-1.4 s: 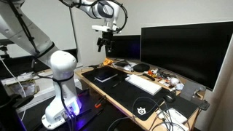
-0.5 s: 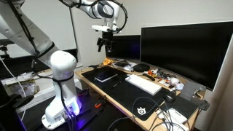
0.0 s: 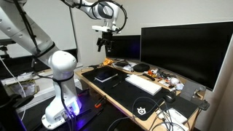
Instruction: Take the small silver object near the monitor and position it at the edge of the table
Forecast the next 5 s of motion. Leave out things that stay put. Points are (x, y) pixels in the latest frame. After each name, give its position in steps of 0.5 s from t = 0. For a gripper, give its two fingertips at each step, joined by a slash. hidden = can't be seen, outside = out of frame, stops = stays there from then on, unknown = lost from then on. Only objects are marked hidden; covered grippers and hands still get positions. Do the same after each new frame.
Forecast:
gripper: (108, 55)/(100, 52) (112, 55)/(104, 52) (119, 56)/(111, 54) (121, 56)/(114, 54) (121, 57)/(114, 55) (124, 59)/(117, 58) (127, 62)/(120, 60) (131, 63)/(124, 62) (132, 63)/(125, 62) (131, 66)/(125, 64) (133, 68)/(126, 66)

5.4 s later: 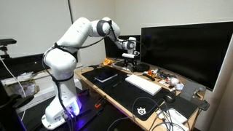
small silver object: (132, 71) (132, 71) (132, 71) (132, 71) (132, 71) (132, 70) (133, 70) (133, 66) (132, 66) (130, 68) (130, 68)
gripper: (133, 69)/(127, 67) (134, 70)/(127, 69) (134, 71)/(128, 69) (135, 72)/(129, 70) (133, 72)/(131, 72) (132, 72)/(132, 72) (133, 71)/(133, 71) (133, 67)/(133, 67) (132, 66)/(132, 66) (131, 68)/(130, 68) (131, 69)/(130, 69)

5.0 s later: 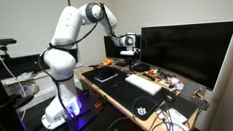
small silver object: (130, 68) (129, 69) (128, 70) (124, 72) (119, 73) (115, 74) (114, 75) (113, 76) (111, 79) (108, 82) (108, 82)
gripper: (131, 69)/(130, 69) (130, 69)/(130, 69) (129, 70)/(129, 70) (125, 73)/(125, 73) (119, 73)/(119, 73) (115, 75)/(114, 75) (115, 76)/(115, 75) (114, 76)/(113, 76) (110, 80)/(110, 80) (107, 82)/(107, 82) (108, 82)/(107, 82)

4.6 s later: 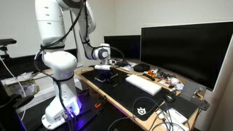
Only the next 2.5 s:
gripper: (108, 82)/(107, 82) (109, 82)/(106, 82) (111, 81)/(104, 80) (114, 78)/(106, 77) (117, 74)/(109, 72) (119, 71)/(112, 70)

